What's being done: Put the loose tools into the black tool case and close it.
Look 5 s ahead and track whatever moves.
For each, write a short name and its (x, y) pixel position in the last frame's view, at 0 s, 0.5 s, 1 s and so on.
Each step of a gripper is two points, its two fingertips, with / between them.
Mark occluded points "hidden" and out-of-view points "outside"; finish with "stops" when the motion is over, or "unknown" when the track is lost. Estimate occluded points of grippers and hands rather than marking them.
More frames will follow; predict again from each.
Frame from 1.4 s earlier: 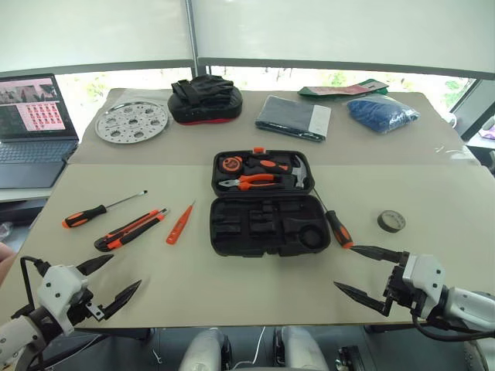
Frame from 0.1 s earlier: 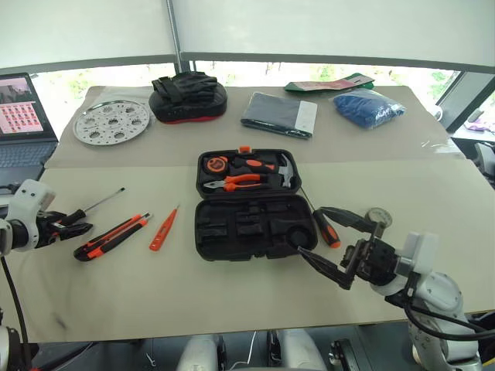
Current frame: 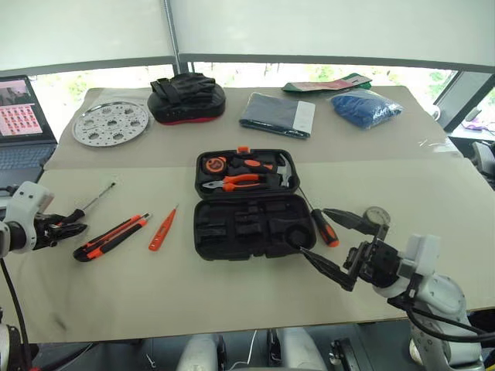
black tool case: (252, 206) (255, 205) (259, 204) (260, 204) (263, 203) (266, 200) (269, 201) (264, 202) (264, 202) (262, 202) (256, 203)
black and orange screwdriver: (74, 216) (141, 211) (209, 206) (248, 203) (249, 203) (250, 201) (254, 203) (249, 204) (248, 205) (247, 204) (241, 205)
black and orange screwdriver: (320, 221) (323, 221) (327, 221) (328, 221) (331, 221) (333, 221) (334, 223) (330, 221) (329, 222) (329, 221) (342, 210)
orange voltage tester pen: (163, 230) (166, 228) (169, 227) (170, 227) (173, 225) (175, 224) (179, 223) (174, 226) stops
orange and black utility knife: (111, 238) (114, 236) (118, 235) (118, 234) (122, 232) (124, 231) (128, 229) (125, 233) stops
black tape roll: (376, 218) (379, 219) (382, 220) (383, 220) (387, 221) (388, 221) (390, 223) (385, 221) (384, 220) hidden hidden
left gripper: (74, 219)/(87, 226) (138, 212)/(147, 219) (202, 206)/(207, 213) (239, 202)/(241, 209) (243, 200)/(245, 207) (253, 197)/(255, 202) (258, 199)/(259, 204) (183, 218)/(193, 244) (166, 224)/(180, 261) (188, 221)/(199, 261) (191, 219)/(202, 259)
right gripper: (322, 209)/(299, 247) (338, 209)/(315, 247) (354, 209)/(331, 246) (361, 209)/(338, 246) (357, 212)/(334, 246) (354, 218)/(332, 251) (354, 216)/(331, 248) (389, 248)/(361, 271) (375, 240)/(350, 259) (340, 224)/(322, 243) (346, 210)/(340, 219)

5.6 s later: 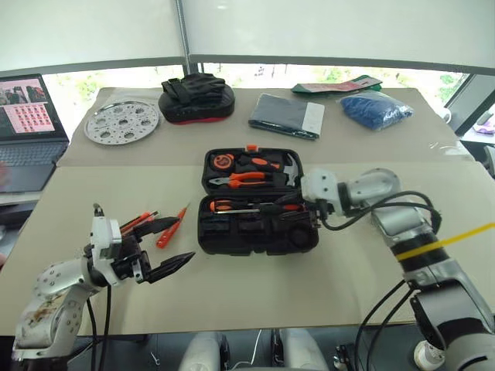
orange voltage tester pen: (171, 228) (169, 229) (169, 229) (166, 229) (164, 230) (170, 228) (170, 227) (172, 228) (190, 223) (224, 214) (234, 218)
left gripper: (179, 219)/(196, 252) (177, 224)/(193, 257) (177, 224)/(193, 258) (170, 225)/(188, 256) (163, 226)/(184, 254) (83, 251)/(119, 263) (130, 222)/(161, 238) (160, 222)/(182, 230) (187, 219)/(195, 225) (217, 209)/(219, 220) (229, 213)/(230, 224)
right gripper: (280, 201)/(278, 214) (278, 200)/(277, 216) (279, 196)/(277, 223) (268, 201)/(267, 218) (257, 206)/(257, 213) (301, 200)/(295, 226) (313, 200)/(304, 237) (314, 196)/(302, 236) (320, 198)/(307, 238) (333, 202)/(319, 243) (336, 204)/(321, 245)

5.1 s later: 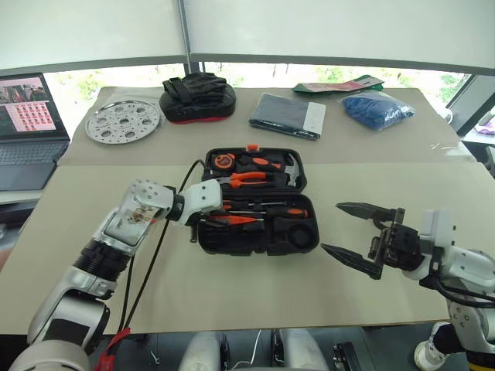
black tool case: (257, 202) (258, 202) (258, 202) (258, 202) (258, 202) (258, 202) (258, 203) (258, 203) (265, 203) (268, 202) (271, 201)
black and orange screwdriver: (242, 204) (244, 204) (244, 204) (244, 204) (244, 204) (243, 205) (243, 205) (243, 206) (250, 204) (254, 203) (256, 203)
black and orange screwdriver: (271, 212) (271, 212) (272, 212) (272, 212) (272, 213) (271, 213) (271, 213) (271, 213) (277, 212) (280, 210) (283, 209)
orange voltage tester pen: (234, 220) (234, 219) (235, 219) (236, 219) (236, 220) (235, 220) (234, 220) (234, 220) (242, 219) (247, 218) (251, 219)
orange and black utility knife: (121, 233) (122, 233) (122, 233) (123, 233) (123, 233) (124, 233) (124, 234) (124, 234) (130, 231) stops
left gripper: (230, 214)/(231, 225) (246, 204)/(246, 233) (244, 209)/(246, 227) (242, 216)/(243, 225) (240, 219)/(240, 223) (236, 219)/(236, 223) (234, 222)/(234, 226) (234, 226)/(234, 229) (241, 221)/(241, 224) (244, 218)/(244, 222) (250, 216)/(248, 225)
right gripper: (336, 205)/(320, 245) (333, 206)/(319, 247) (332, 209)/(317, 249) (329, 212)/(315, 250) (328, 214)/(314, 251) (326, 212)/(311, 249) (324, 212)/(309, 249) (322, 213)/(307, 248) (319, 216)/(305, 251) (317, 220)/(303, 254) (314, 224)/(302, 259)

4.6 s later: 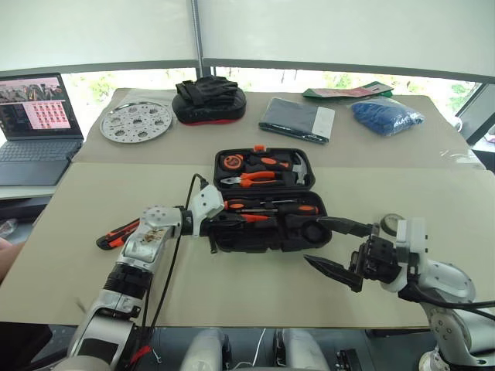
orange and black utility knife: (133, 229) (132, 230) (131, 230) (126, 233) (123, 235) (123, 234) (120, 236) (124, 233) (130, 230) (131, 234) (187, 235)
black tape roll: (393, 225) (393, 224) (393, 224) (389, 222) (385, 221) (384, 220) (383, 219) (387, 222) (393, 225) (389, 223) (387, 222)
left gripper: (245, 218)/(245, 222) (251, 215)/(249, 225) (257, 215)/(251, 227) (255, 217)/(251, 224) (255, 219)/(254, 224) (254, 218)/(254, 223) (236, 207)/(239, 217) (154, 228)/(173, 239) (70, 242)/(102, 257) (114, 223)/(131, 240) (188, 226)/(197, 244)
right gripper: (316, 220)/(303, 255) (314, 225)/(302, 260) (312, 228)/(302, 263) (312, 227)/(301, 262) (312, 223)/(300, 258) (310, 221)/(299, 256) (313, 219)/(301, 254) (316, 219)/(303, 255) (313, 220)/(301, 259) (313, 222)/(301, 260) (329, 223)/(315, 259)

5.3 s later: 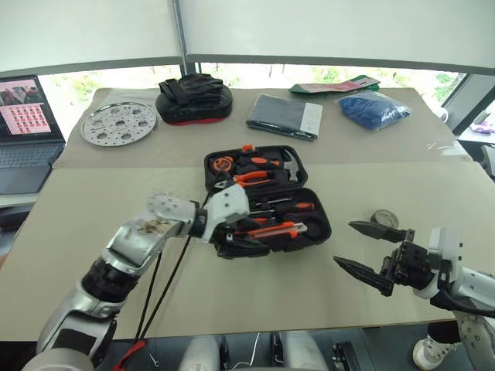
orange and black utility knife: (267, 233) (261, 236) (264, 237) (264, 238) (264, 239) (260, 238) stops
black tape roll: (384, 220) (391, 223) (392, 224) (392, 224) (391, 225) (386, 221) (382, 218) (389, 223) (381, 222) (354, 225) (328, 228)
left gripper: (259, 225)/(269, 248) (256, 230)/(262, 244) (261, 232)/(265, 243) (265, 235)/(266, 241) (271, 240)/(271, 244) (241, 221)/(244, 234) (179, 202)/(189, 240) (202, 216)/(209, 257) (204, 216)/(211, 257) (201, 217)/(210, 256) (198, 219)/(208, 256)
right gripper: (348, 223)/(333, 257) (345, 225)/(329, 260) (346, 227)/(329, 261) (347, 229)/(329, 262) (346, 230)/(329, 261) (381, 226)/(359, 254) (436, 220)/(408, 241) (388, 219)/(374, 237) (375, 221)/(369, 227) (349, 223)/(345, 238) (323, 226)/(321, 248)

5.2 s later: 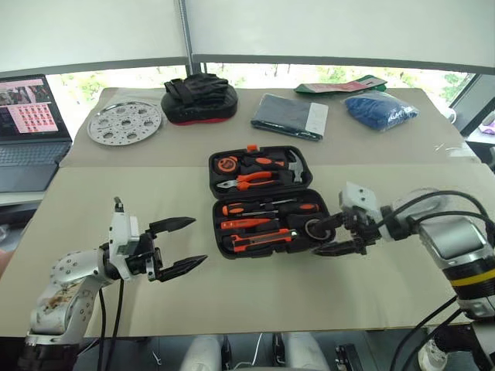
black tool case: (268, 203) (265, 203) (258, 207) (248, 227) (245, 235) (245, 229) (244, 220) (244, 201) (245, 235) (246, 255) (247, 255)
black and orange screwdriver: (254, 206) (250, 206) (243, 210) (232, 229) (228, 236) (229, 232) (228, 226) (228, 216) hidden hidden hidden
black and orange screwdriver: (282, 209) (279, 209) (272, 214) (264, 235) (262, 245) (262, 241) (261, 235) (261, 224) hidden hidden hidden
orange voltage tester pen: (246, 223) (243, 223) (235, 227) (221, 248) (218, 256) (219, 251) (218, 246) (219, 237) hidden hidden hidden
orange and black utility knife: (260, 240) (257, 240) (248, 245) (235, 267) (230, 277) (231, 272) (230, 266) (231, 257) hidden hidden hidden
black tape roll: (318, 230) (314, 228) (306, 235) (296, 261) (294, 273) (294, 269) (292, 262) (293, 249) hidden hidden hidden
left gripper: (196, 220)/(207, 256) (197, 203)/(201, 212) (203, 202)/(205, 206) (193, 217)/(195, 222) (174, 207)/(186, 213) (171, 194)/(185, 199) (182, 190)/(189, 196) (184, 180)/(188, 185) (159, 208)/(173, 223) (164, 219)/(176, 233) (193, 210)/(193, 213)
right gripper: (312, 226)/(312, 252) (323, 202)/(322, 210) (312, 200)/(312, 205) (304, 220)/(304, 225) (314, 205)/(302, 216) (314, 187)/(300, 200) (303, 185)/(296, 194) (299, 174)/(297, 179) (319, 205)/(314, 221) (325, 253)/(320, 267) (314, 297)/(313, 300)

